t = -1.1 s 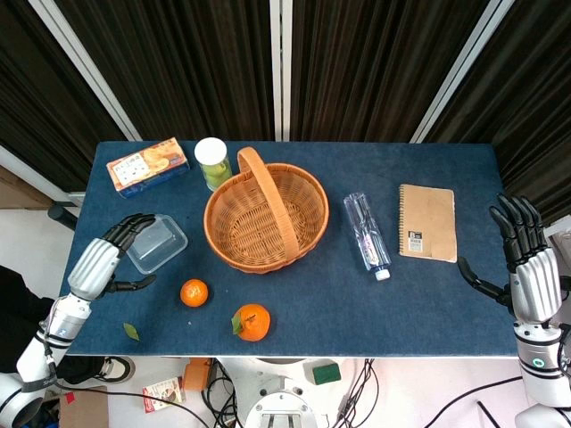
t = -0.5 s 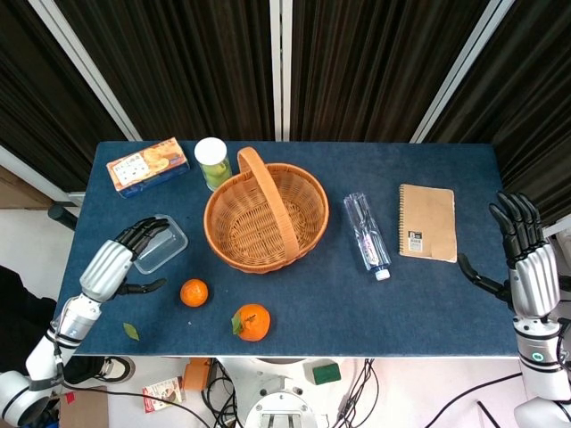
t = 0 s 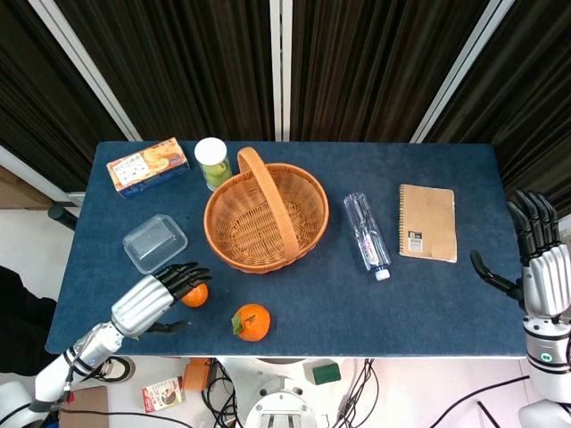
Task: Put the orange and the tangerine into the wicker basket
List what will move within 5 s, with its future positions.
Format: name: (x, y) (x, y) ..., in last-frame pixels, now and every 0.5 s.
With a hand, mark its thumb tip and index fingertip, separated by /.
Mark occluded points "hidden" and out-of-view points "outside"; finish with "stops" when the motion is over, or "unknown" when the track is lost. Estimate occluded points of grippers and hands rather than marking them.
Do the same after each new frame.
large orange with leaf: (252, 323) (252, 323) (252, 323) (252, 324) (249, 325) (219, 289) (235, 249) (265, 223) (285, 210) (285, 217) (287, 218)
left robot hand: (189, 323)/(211, 277) (213, 341)/(252, 299) (227, 343)/(264, 306) (234, 340)/(268, 310) (231, 341)/(266, 314) (204, 309)/(232, 275) (222, 269)/(247, 232) (254, 243)/(272, 204) (276, 228)/(296, 195) (276, 232)/(297, 202) (276, 234)/(299, 192)
right robot hand: (473, 251)/(509, 202) (475, 253)/(508, 203) (476, 252)/(508, 202) (476, 251)/(507, 202) (478, 251)/(511, 202) (483, 252)/(520, 203) (488, 251)/(527, 202) (495, 248)/(536, 199) (495, 247)/(536, 198) (492, 249)/(531, 199) (492, 248)/(531, 198)

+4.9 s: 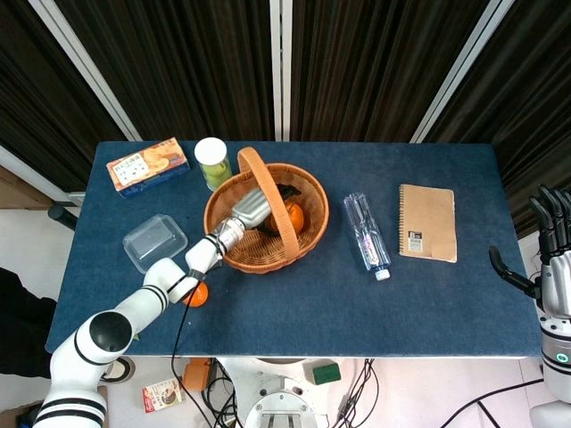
small tangerine: (194, 292) (194, 292) (194, 292) (194, 292) (194, 292) (194, 292) (194, 292) (194, 264) (218, 226) (261, 218) (260, 227)
left robot hand: (277, 235)/(301, 193) (270, 233)/(294, 188) (196, 233)/(213, 185) (173, 283)/(192, 245) (174, 316)/(200, 283) (189, 311)/(213, 281) (190, 311)/(210, 288) (196, 282)/(208, 257) (221, 244)/(231, 217) (265, 233)/(272, 206) (263, 241)/(272, 216)
right robot hand: (492, 247)/(532, 198) (490, 250)/(528, 201) (485, 251)/(523, 203) (491, 251)/(529, 203) (488, 256)/(522, 209) (488, 256)/(523, 209) (490, 255)/(525, 207) (491, 254)/(527, 206) (490, 252)/(525, 204) (493, 250)/(529, 201) (496, 249)/(533, 201)

